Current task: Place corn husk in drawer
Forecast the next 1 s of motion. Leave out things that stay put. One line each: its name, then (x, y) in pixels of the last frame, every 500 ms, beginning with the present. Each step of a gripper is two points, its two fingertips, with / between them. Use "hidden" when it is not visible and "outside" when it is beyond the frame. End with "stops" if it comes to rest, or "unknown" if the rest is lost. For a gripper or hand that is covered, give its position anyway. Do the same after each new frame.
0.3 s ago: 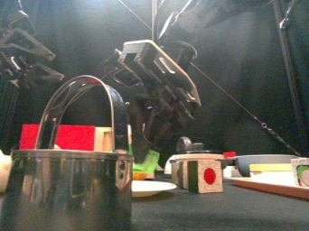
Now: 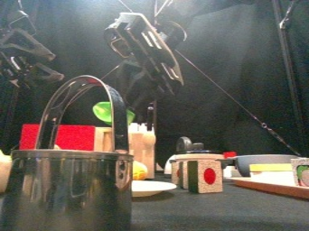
green corn husk: (113, 113) (89, 96) (79, 105)
right gripper: (116, 113)/(124, 116) (86, 95)/(92, 98) (78, 106)/(84, 109)

